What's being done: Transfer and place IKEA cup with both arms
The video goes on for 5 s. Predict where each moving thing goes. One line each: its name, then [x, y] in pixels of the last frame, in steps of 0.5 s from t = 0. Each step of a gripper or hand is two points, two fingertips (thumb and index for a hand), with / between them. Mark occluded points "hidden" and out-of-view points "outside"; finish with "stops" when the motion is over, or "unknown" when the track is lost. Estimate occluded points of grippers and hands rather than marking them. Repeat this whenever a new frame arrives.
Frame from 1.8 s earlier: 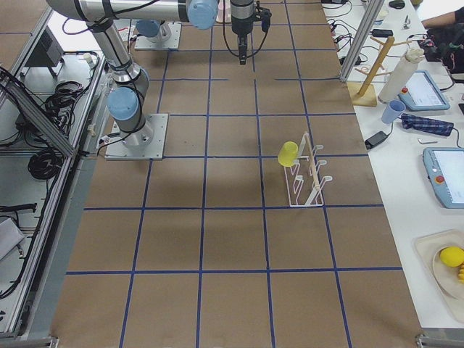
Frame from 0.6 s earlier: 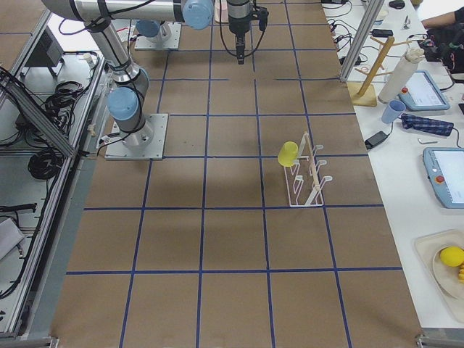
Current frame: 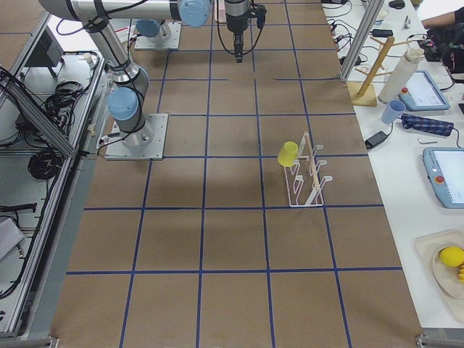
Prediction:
human hand: outside outside outside outside [423, 18]/[420, 20] [420, 17]/[418, 19] [417, 16]/[414, 18] [413, 14]/[410, 17] stops
robot's right gripper: [240, 47]/[240, 62] [240, 48]/[240, 64] [239, 51]/[239, 66] [241, 51]/[241, 66] [244, 53]/[243, 69] [257, 77]/[254, 94] [269, 102]/[270, 119] [277, 124]/[281, 142] [284, 134]/[289, 152] [286, 139]/[291, 157] [288, 141]/[293, 158]

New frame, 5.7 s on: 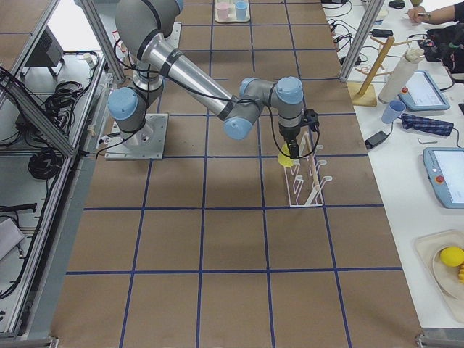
yellow plastic cup: [288, 154] [288, 153] [287, 152] [287, 148] [288, 142] [283, 119] [274, 83] hidden hidden hidden hidden
robot's right gripper: [287, 141]/[293, 158] [287, 142]/[292, 158] [287, 144]/[291, 157] [289, 141]/[293, 153] [288, 133]/[292, 146] [286, 121]/[290, 134] [277, 78]/[280, 91] [267, 35]/[268, 49] outside/[264, 8] outside outside

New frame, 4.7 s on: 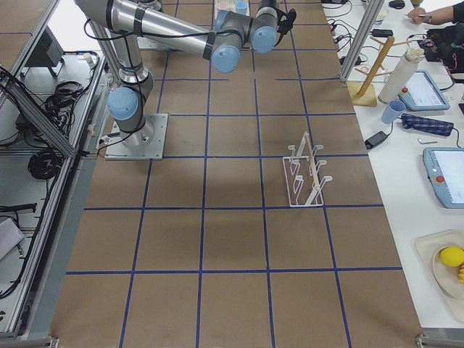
robot's right gripper: outside/[268, 0] outside outside outside outside outside outside/[267, 8] [280, 10]/[268, 32] [260, 40]/[251, 58] [248, 49]/[242, 63] [239, 50]/[238, 64]

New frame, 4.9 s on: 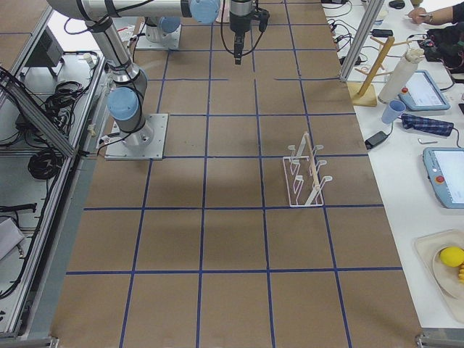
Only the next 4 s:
robot's right gripper: [240, 50]/[238, 64] [239, 51]/[239, 66] [238, 52]/[237, 67] [233, 44]/[231, 59] stops

